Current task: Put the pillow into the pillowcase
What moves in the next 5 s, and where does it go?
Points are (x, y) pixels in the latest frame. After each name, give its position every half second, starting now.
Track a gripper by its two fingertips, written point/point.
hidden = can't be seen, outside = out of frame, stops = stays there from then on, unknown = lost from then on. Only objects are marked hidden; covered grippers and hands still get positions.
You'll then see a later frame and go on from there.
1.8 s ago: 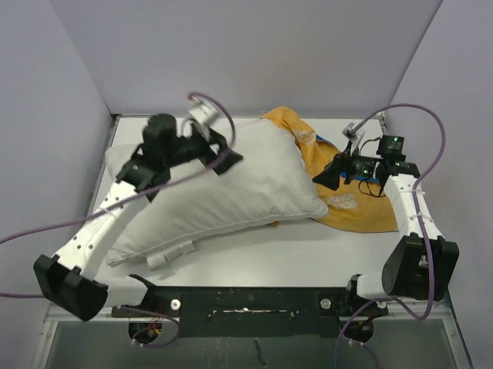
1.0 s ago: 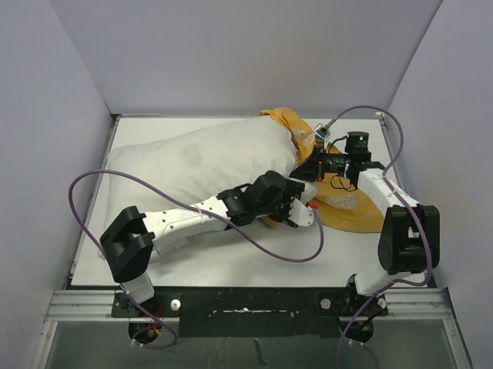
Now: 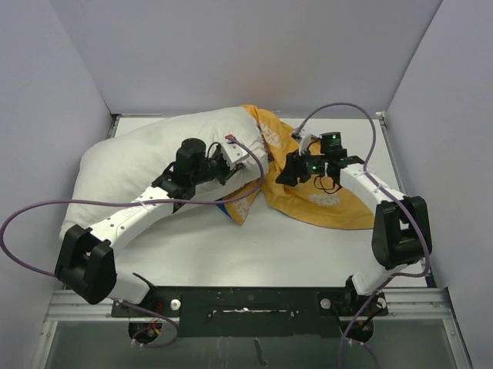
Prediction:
white pillow: (163, 169) (160, 169) (159, 169) (159, 169) (159, 170) (160, 171) (169, 177) (182, 180) (185, 181) (188, 185) (192, 185)
yellow and blue pillowcase: (305, 177) (305, 176) (305, 176) (305, 176) (307, 177) (307, 178) (320, 183) (329, 187) (332, 188) (336, 191) (338, 192)
robot's left gripper: (243, 162)/(244, 164) (239, 159)/(240, 160) (238, 160)/(239, 162) (238, 161)/(239, 163) (237, 163)/(238, 165) (238, 164)/(239, 166) (259, 182)/(259, 184) (271, 190)/(272, 192) (273, 186)/(274, 188) (273, 208)/(273, 209) (266, 201)/(272, 210)
robot's right gripper: (278, 180)/(285, 175) (261, 171)/(267, 170) (262, 176)/(268, 177) (260, 171)/(269, 174) (262, 166)/(266, 168) (272, 174)/(273, 174) (273, 196)/(273, 195) (280, 192)/(280, 192) (275, 188)/(275, 188) (283, 228)/(283, 227) (307, 221)/(306, 209)

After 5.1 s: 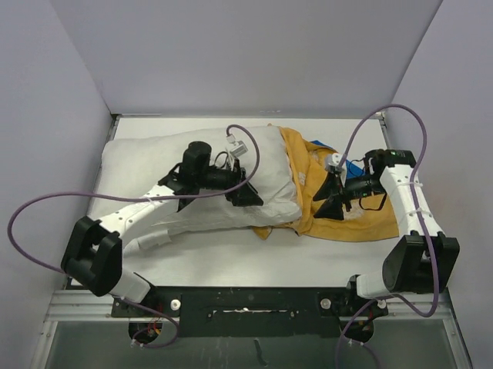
yellow and blue pillowcase: (338, 192) (338, 192) (338, 192) (337, 191) (336, 189) (335, 189) (335, 189) (336, 190) (336, 190) (333, 186) (329, 182)
robot's left gripper: (258, 194)/(263, 202) (284, 196)/(286, 223) (288, 206)/(288, 212) (287, 191)/(288, 192) (293, 197)/(298, 209) (261, 191)/(271, 205) (231, 128)/(250, 142) (242, 150)/(243, 152) (245, 152)/(246, 153) (252, 152)/(252, 154) (257, 148)/(258, 150)
robot's right gripper: (313, 215)/(312, 200) (297, 184)/(305, 179) (296, 189)/(296, 189) (289, 186)/(289, 186) (281, 170)/(282, 170) (281, 180)/(282, 180) (272, 179)/(274, 175) (279, 135)/(290, 127) (277, 137)/(278, 137) (256, 128)/(257, 128) (249, 130)/(251, 129)

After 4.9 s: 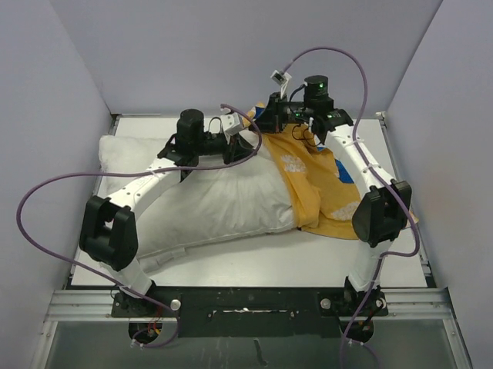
white pillow: (199, 191) (202, 188) (203, 185) (202, 185) (201, 184) (198, 179) (204, 175) (217, 177) (217, 176) stops
yellow and blue pillowcase: (328, 181) (333, 186) (336, 184) (336, 184) (335, 184) (332, 179) (332, 175) (338, 176) (336, 174) (335, 171) (333, 166)
robot's left gripper: (256, 150)/(257, 152) (243, 138)/(254, 148) (242, 167)/(255, 190) (263, 211)/(263, 238) (264, 206)/(266, 221) (264, 195)/(265, 197) (278, 170)/(279, 172) (286, 177)/(293, 188) (293, 186)/(296, 213) (302, 183)/(303, 192) (299, 173)/(300, 174)
robot's right gripper: (248, 129)/(248, 128) (269, 147)/(281, 137) (297, 201)/(305, 178) (300, 219)/(308, 208) (297, 206)/(300, 203) (286, 193)/(286, 192) (280, 157)/(281, 156) (319, 184)/(332, 171) (315, 214)/(326, 211) (304, 205)/(318, 208) (303, 191)/(311, 194)

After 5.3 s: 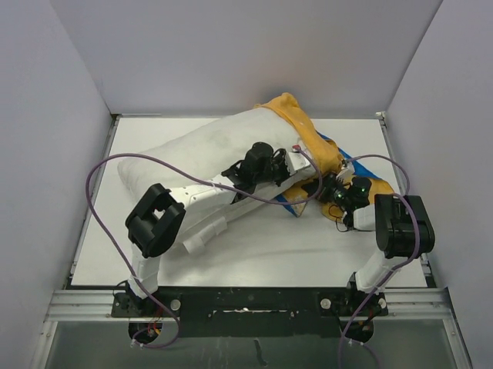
white pillow: (217, 170) (220, 153) (220, 158) (224, 168) (226, 172) (228, 174) (269, 155) (265, 193) (242, 192) (232, 192) (234, 191)
yellow and blue pillowcase: (333, 163) (337, 164) (337, 174) (343, 176) (344, 177) (345, 177) (343, 114) (353, 138) (327, 148) (314, 147) (312, 141)
robot's left gripper: (298, 167)/(298, 168) (295, 137)/(296, 138) (300, 144)/(301, 145) (296, 153)/(299, 158) (228, 144)/(247, 160) (209, 183)/(222, 199) (252, 149)/(253, 149) (226, 177)/(226, 176) (181, 151)/(192, 145) (220, 150)/(234, 160) (235, 175)/(247, 192)
robot's right gripper: (302, 186)/(303, 186) (288, 168)/(288, 168) (279, 161)/(280, 160) (307, 189)/(308, 189) (313, 189)/(313, 189) (312, 184)/(312, 184) (298, 99)/(299, 98) (266, 148)/(267, 147) (290, 150)/(300, 129) (302, 203)/(311, 180) (306, 169)/(308, 166)

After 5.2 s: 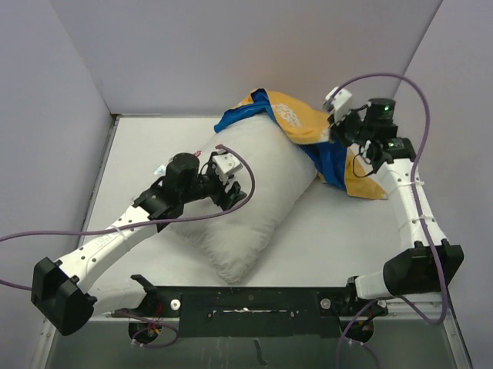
white pillow: (235, 191) (235, 191) (235, 191) (234, 190) (233, 190) (233, 191) (233, 192) (233, 192) (233, 192) (231, 188) (228, 184)
yellow and blue pillowcase: (311, 139) (309, 136) (308, 136) (308, 136) (308, 140) (303, 142) (300, 141) (300, 141) (300, 141) (299, 138) (300, 134)
robot's left gripper: (235, 176)/(246, 194) (233, 180)/(244, 199) (256, 184)/(263, 213) (263, 179)/(269, 200) (261, 185)/(262, 187) (267, 187)/(267, 188) (256, 175)/(264, 191) (281, 176)/(294, 208) (278, 183)/(286, 211) (275, 194)/(276, 196) (253, 164)/(254, 166)
robot's right gripper: (332, 128)/(333, 127) (353, 136)/(380, 120) (292, 147)/(303, 125) (302, 144)/(305, 140) (261, 159)/(261, 158) (284, 179)/(290, 166) (326, 184)/(343, 170) (354, 158)/(355, 157) (327, 173)/(345, 158) (334, 187)/(335, 186) (375, 139)/(402, 130)

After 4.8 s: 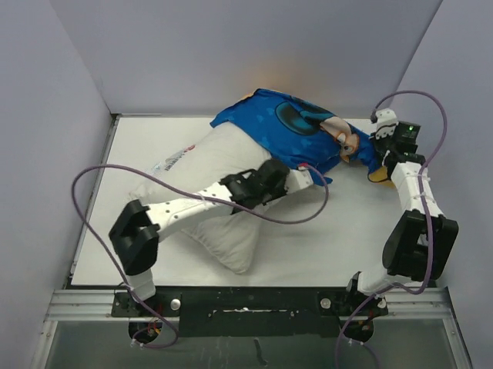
white pillow: (227, 182) (229, 186) (227, 186) (264, 203) (259, 213) (256, 209) (257, 208) (254, 206) (250, 202) (247, 199) (244, 196)
yellow and blue pillowcase: (299, 133) (302, 136) (302, 134) (343, 141) (339, 150) (339, 149) (338, 149) (336, 147) (333, 147) (329, 146) (327, 146)
robot's left gripper: (270, 185)/(271, 187) (253, 171)/(254, 173) (254, 174)/(255, 176) (264, 151)/(265, 152) (239, 163)/(240, 163) (239, 162)/(239, 163) (240, 162)/(240, 162) (240, 162)/(241, 162) (238, 149)/(239, 149) (207, 121)/(222, 123) (260, 164)/(275, 194)
robot's right gripper: (378, 154)/(383, 153) (327, 175)/(341, 148) (307, 165)/(308, 164) (277, 125)/(278, 124) (271, 159)/(278, 138) (319, 153)/(334, 138) (331, 146)/(343, 136) (337, 143)/(338, 142) (293, 149)/(294, 147) stops

